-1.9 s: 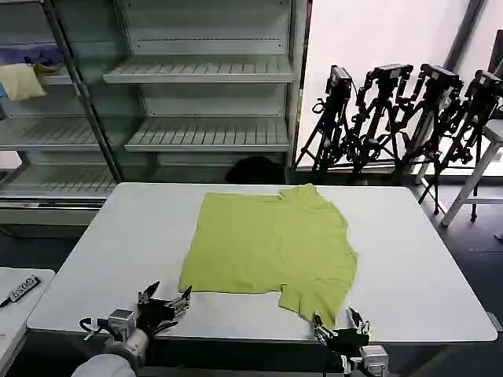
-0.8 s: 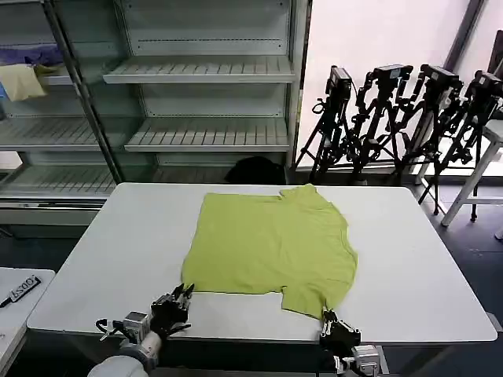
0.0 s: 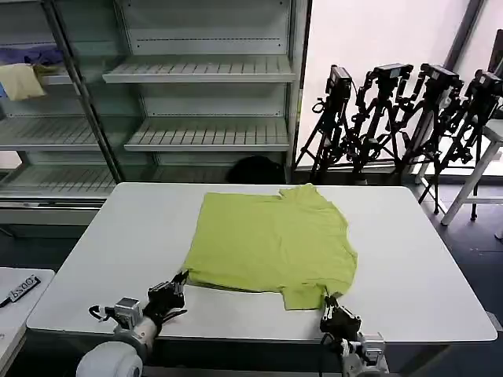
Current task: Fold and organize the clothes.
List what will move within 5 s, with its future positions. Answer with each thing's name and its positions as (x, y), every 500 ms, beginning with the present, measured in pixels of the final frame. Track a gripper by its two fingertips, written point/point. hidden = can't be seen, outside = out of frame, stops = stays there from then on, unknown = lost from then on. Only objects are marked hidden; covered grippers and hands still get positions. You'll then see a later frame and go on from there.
green T-shirt: (273, 243) (273, 234) (272, 230) (271, 226) stops
robot's left gripper: (185, 270)/(185, 270) (186, 250)/(186, 250) (187, 245)/(187, 245) (190, 242)/(190, 242) (177, 239)/(202, 243) (176, 236)/(202, 240) (169, 233)/(195, 237) (164, 233)/(191, 237) (165, 231)/(191, 234) (172, 249)/(197, 251) (177, 254)/(201, 256)
robot's right gripper: (326, 282)/(326, 282) (326, 257)/(326, 257) (322, 239)/(322, 239) (321, 225)/(321, 225) (308, 220)/(333, 219) (314, 219)/(339, 218) (325, 236)/(352, 235) (334, 249)/(361, 249) (335, 253)/(362, 253) (341, 251)/(362, 251) (342, 251)/(359, 251)

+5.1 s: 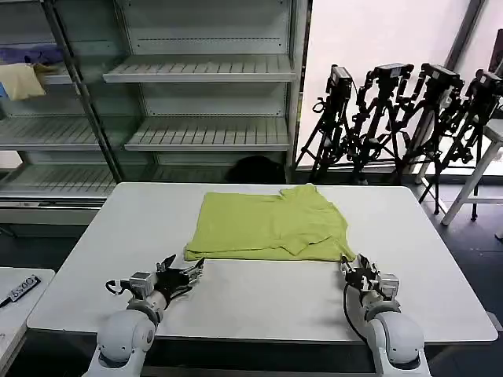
green T-shirt: (271, 225) (271, 225) (273, 226) (270, 233) (265, 243) (252, 262) (246, 268) stops
robot's left gripper: (182, 253)/(197, 254) (192, 255)/(192, 255) (192, 254)/(192, 254) (185, 253)/(185, 253) (175, 265)/(175, 265) (147, 282)/(147, 282) (121, 299)/(152, 300) (108, 297)/(140, 297) (123, 262)/(153, 262) (145, 228)/(172, 232) (160, 213)/(184, 219)
robot's right gripper: (343, 251)/(357, 251) (348, 252)/(348, 252) (350, 254)/(350, 254) (350, 257)/(350, 257) (345, 271)/(345, 271) (340, 292)/(340, 292) (323, 299)/(352, 298) (330, 286)/(360, 285) (321, 248)/(350, 247) (300, 218)/(325, 217) (290, 205)/(313, 204)

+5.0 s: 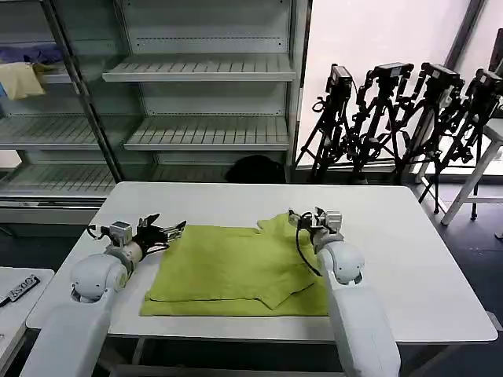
green T-shirt: (245, 269) (245, 269) (244, 269) (244, 269) (244, 267) (244, 267) (242, 268) (239, 272) (238, 280) (240, 284) (241, 286)
robot's left gripper: (161, 213)/(184, 219) (165, 215)/(187, 220) (167, 222)/(188, 227) (169, 223)/(190, 227) (181, 226)/(181, 226) (183, 225)/(183, 225) (175, 221)/(175, 221) (178, 230)/(178, 230) (171, 249)/(171, 249) (169, 265)/(169, 265) (168, 264)/(168, 264)
robot's right gripper: (290, 205)/(312, 203) (284, 210)/(306, 207) (283, 213)/(305, 210) (286, 215)/(301, 212) (293, 216)/(293, 216) (292, 216)/(292, 216) (290, 210)/(290, 210) (293, 220)/(293, 220) (299, 242)/(299, 242) (300, 258)/(300, 258) (306, 256)/(306, 256)

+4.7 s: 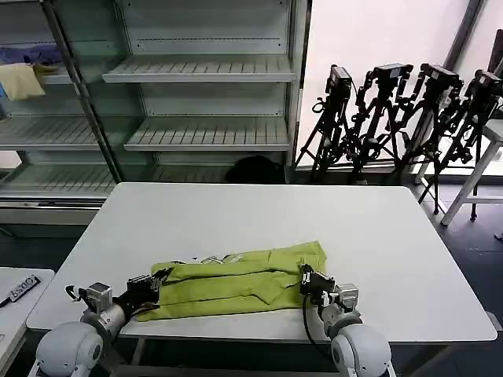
green T-shirt: (240, 285) (241, 286) (242, 287) (244, 286) (244, 286) (244, 286) (244, 286) (245, 285) (239, 283) (186, 275) (150, 267)
robot's left gripper: (169, 267)/(169, 267) (166, 262)/(166, 262) (151, 266)/(175, 274) (153, 263)/(178, 270) (141, 266)/(170, 268) (132, 282)/(161, 278) (150, 286)/(154, 285) (162, 287)/(162, 287) (164, 281)/(164, 281) (122, 257)/(122, 257) (62, 225)/(62, 225)
robot's right gripper: (301, 259)/(301, 259) (308, 254)/(308, 254) (297, 261)/(323, 258) (308, 261)/(334, 258) (320, 233)/(348, 233) (321, 224)/(349, 226) (321, 225)/(349, 226) (324, 224)/(352, 226) (326, 226)/(354, 228) (330, 229)/(358, 231) (330, 233)/(358, 235)

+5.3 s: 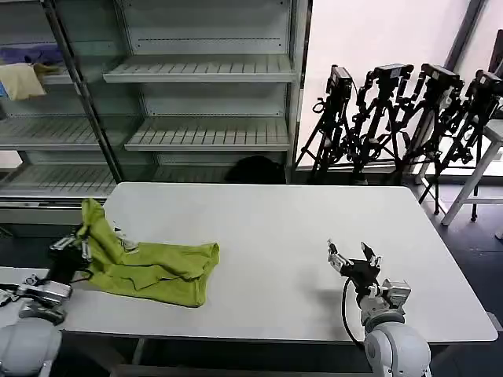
green T-shirt: (145, 265) (164, 271) (168, 270) (168, 273) (168, 273) (169, 273) stops
robot's left gripper: (77, 219)/(77, 219) (153, 236)/(153, 236) (183, 244)/(183, 244) (186, 249)/(211, 265) (200, 263)/(225, 276) (207, 265)/(234, 272) (219, 274)/(244, 277) (151, 249)/(178, 249) (108, 248)/(135, 247) (119, 256)/(145, 255) (126, 259)/(144, 258)

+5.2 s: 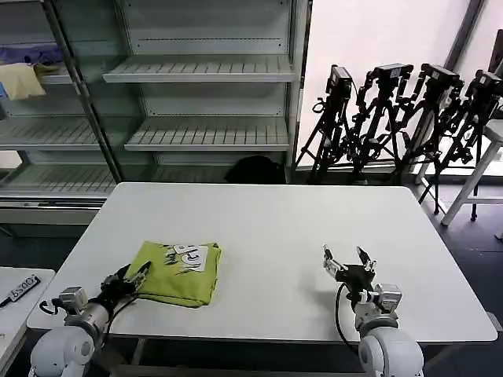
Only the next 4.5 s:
green T-shirt: (173, 273) (174, 273) (173, 269) (171, 264) (170, 259) (213, 264) (226, 269) stops
robot's left gripper: (136, 262)/(137, 262) (141, 263)/(142, 263) (120, 248)/(120, 248) (82, 210)/(82, 210) (187, 245)/(187, 245) (233, 243)/(259, 257) (249, 239)/(275, 253) (199, 222)/(226, 231) (146, 210)/(177, 215) (135, 212)/(167, 215)
robot's right gripper: (327, 242)/(355, 243) (328, 241)/(356, 242) (328, 240)/(356, 241) (330, 240)/(358, 240) (336, 247)/(364, 248) (332, 246)/(360, 246) (310, 246)/(337, 244) (272, 273)/(298, 270) (265, 282)/(269, 282) (264, 285)/(264, 285)

